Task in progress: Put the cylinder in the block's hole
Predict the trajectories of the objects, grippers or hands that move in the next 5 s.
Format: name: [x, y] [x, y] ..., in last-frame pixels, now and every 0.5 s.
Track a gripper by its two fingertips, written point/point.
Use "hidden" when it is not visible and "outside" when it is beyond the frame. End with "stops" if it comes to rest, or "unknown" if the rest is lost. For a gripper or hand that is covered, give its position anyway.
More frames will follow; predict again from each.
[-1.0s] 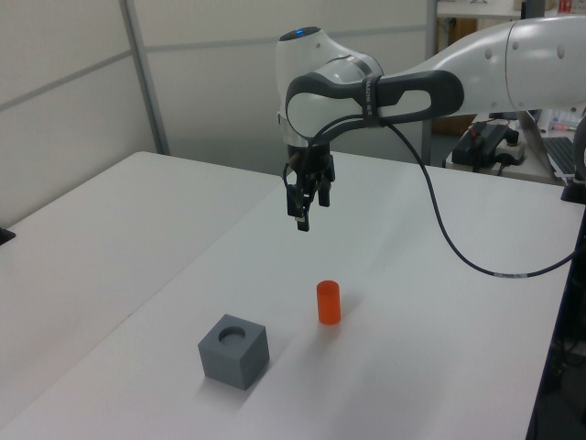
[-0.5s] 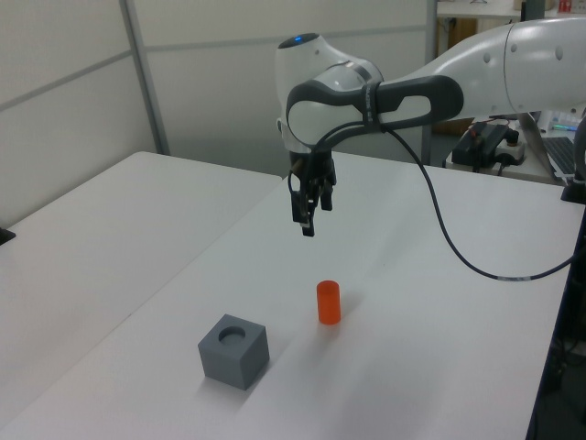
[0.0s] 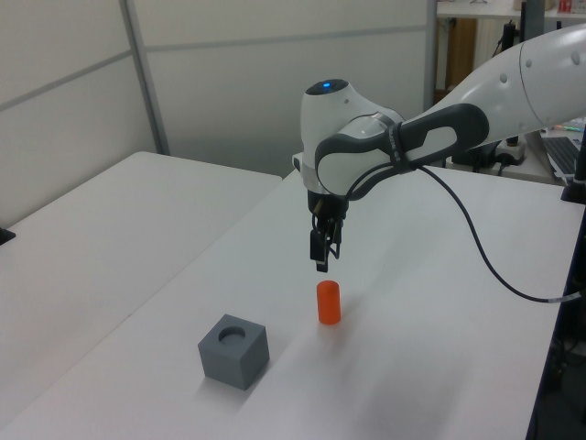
orange cylinder: [329, 302] [329, 302] [328, 302] [317, 291] [278, 258] [244, 295] [234, 305] [234, 313] [234, 314] [231, 316] [227, 323]
gripper: [336, 244]/[323, 270] [333, 278]/[323, 306] [327, 288]/[321, 306] [316, 279]/[310, 294] [280, 245]/[270, 258] [245, 280]/[234, 294] [234, 290]/[223, 304] [235, 297]/[223, 314] [239, 285]/[220, 314] [231, 301]/[221, 317] [227, 307]/[218, 324]

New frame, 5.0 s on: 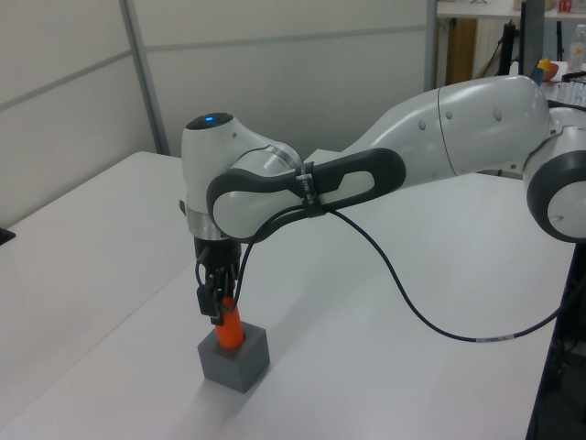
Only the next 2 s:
gripper: [227, 307]/[218, 324] [228, 306]/[218, 324] [233, 276]/[215, 306] [295, 226]/[279, 254] [313, 213]/[298, 238]

